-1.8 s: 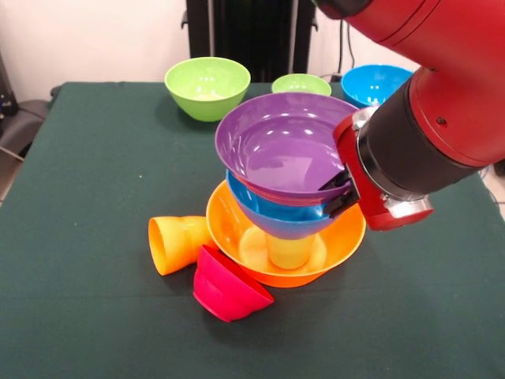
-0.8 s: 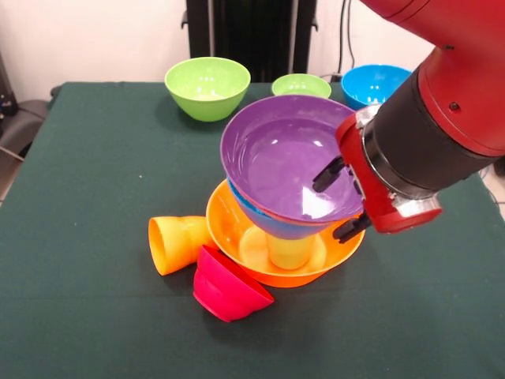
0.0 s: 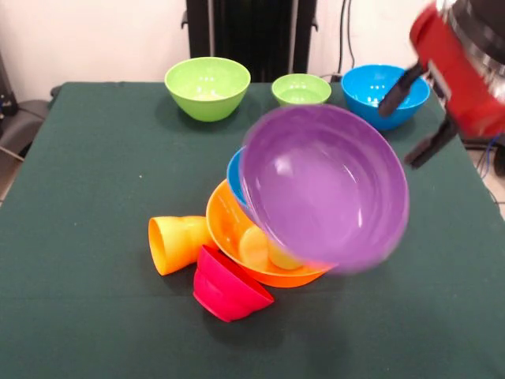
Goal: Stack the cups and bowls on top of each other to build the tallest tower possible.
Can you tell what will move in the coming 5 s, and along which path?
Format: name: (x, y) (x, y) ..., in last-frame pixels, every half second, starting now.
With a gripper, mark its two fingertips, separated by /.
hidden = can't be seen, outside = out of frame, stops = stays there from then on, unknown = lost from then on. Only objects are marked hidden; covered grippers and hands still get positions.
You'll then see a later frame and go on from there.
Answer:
purple bowl: (324, 188) (384, 377) hidden hidden hidden hidden hidden hidden hidden hidden hidden
blue bowl: (292, 187) (320, 213) (309, 216) (301, 217) (299, 217) (294, 218) (289, 217) stops
blue cup: hidden (325, 238) (326, 240) (316, 242) (309, 244) (304, 244) (295, 245) (288, 245) stops
yellow cup: (290, 236) (297, 246) hidden hidden hidden hidden hidden hidden hidden hidden hidden
gripper: (401, 161)/(382, 123) (354, 73)/(337, 36) (246, 26)/outside (252, 59)/(236, 29) (259, 126)/(240, 95) (256, 184)/(238, 152) (263, 190)/(244, 158) (286, 165)/(269, 136) (274, 175)/(259, 148) (261, 188)/(247, 162) (265, 192)/(251, 166)

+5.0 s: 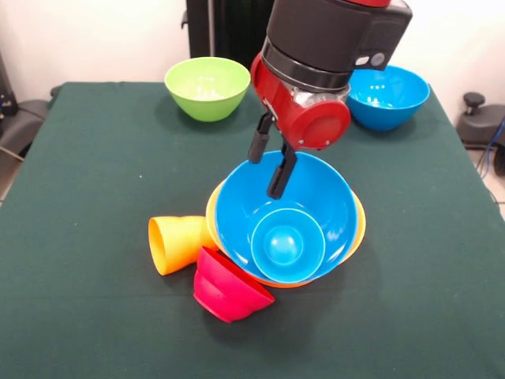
blue bowl: (286, 217) (286, 217) (286, 217) (286, 217) (284, 216) (283, 210) (294, 204) (298, 201) (314, 197) (314, 190) (297, 185)
blue cup: (287, 245) (287, 245) (287, 243) (287, 236) (288, 226) (287, 217) (297, 210) (303, 207) (320, 198) (321, 181) (304, 172)
gripper: (265, 193)/(251, 166) (274, 212)/(259, 186) (275, 221)/(260, 195) (277, 216)/(264, 191) (273, 213)/(262, 189) (279, 205)/(268, 182) (286, 193)/(275, 171) (294, 187)/(283, 165) (301, 189)/(290, 168) (294, 182)/(284, 162) (280, 171)/(272, 151)

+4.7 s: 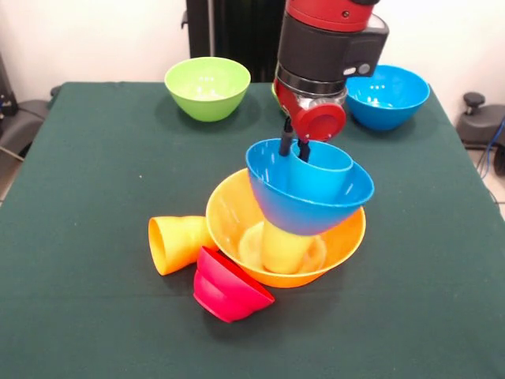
blue bowl: (309, 186) (289, 185) (275, 193) (261, 202) (247, 200) (253, 177) (269, 166) (263, 169) (251, 173) (248, 174) (257, 171)
blue cup: (317, 174) (295, 170) (280, 181) (261, 195) (233, 198) (230, 171) (253, 153) (251, 156) (237, 165) (234, 166) (240, 160)
yellow cup: (288, 239) (286, 238) (281, 240) (276, 243) (272, 242) (278, 228) (288, 219) (287, 220) (283, 224) (283, 225) (286, 222)
gripper: (290, 177)/(280, 157) (270, 169)/(262, 149) (254, 168)/(246, 148) (269, 174)/(257, 152) (285, 175)/(269, 153) (286, 175)/(270, 154) (283, 186)/(269, 164) (281, 195)/(267, 173) (283, 198)/(269, 175) (290, 200)/(275, 178) (281, 204)/(269, 184)

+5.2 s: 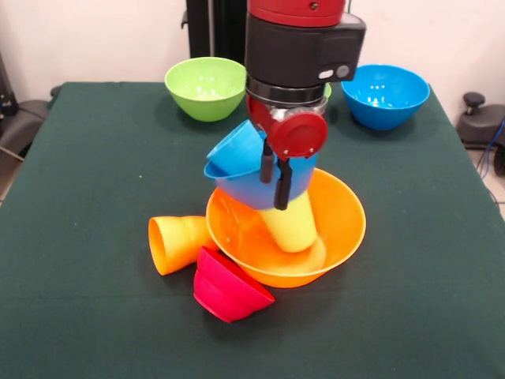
blue bowl: (263, 169) (271, 164) (252, 171) (240, 181) (240, 181) (249, 176) (250, 175) (246, 177) (254, 187) (269, 199) (272, 200)
blue cup: (244, 157) (252, 155) (241, 158) (220, 177) (218, 179) (229, 170) (232, 166) (227, 172) (232, 195) (245, 220) (248, 220)
yellow cup: (288, 220) (286, 218) (278, 223) (274, 233) (277, 232) (281, 228) (281, 227) (281, 227) (284, 227) (287, 228) (289, 228)
orange cup: (182, 242) (177, 235) (176, 227) stops
gripper: (273, 205)/(262, 185) (270, 194)/(260, 175) (276, 178)/(266, 160) (281, 173)/(270, 155) (283, 176)/(273, 159) (270, 187)/(261, 170) (270, 194)/(260, 177) (287, 198)/(275, 181) (307, 204)/(293, 186) (335, 211)/(318, 194) (337, 211)/(320, 194)

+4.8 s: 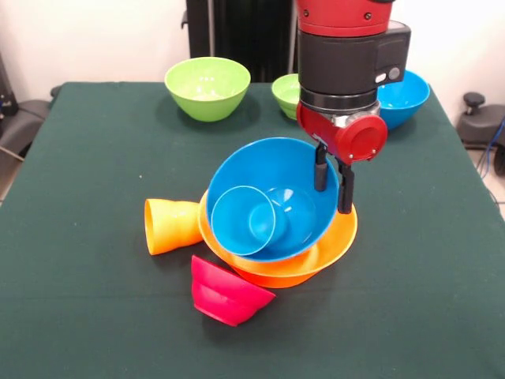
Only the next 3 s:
blue bowl: (273, 200) (271, 200) (274, 189) (280, 179) (295, 176) (319, 176) (331, 176)
blue cup: (249, 220) (247, 220) (250, 205) (252, 183) (277, 172) (309, 170) (322, 170)
yellow cup: (289, 228) (288, 228) (290, 226) (293, 222) (298, 221) (305, 221) (308, 221)
gripper: (337, 211)/(320, 194) (335, 211)/(318, 194) (337, 200)/(320, 184) (343, 189)/(327, 174) (354, 190)/(337, 174) (383, 200)/(363, 184) (395, 209)/(375, 193)

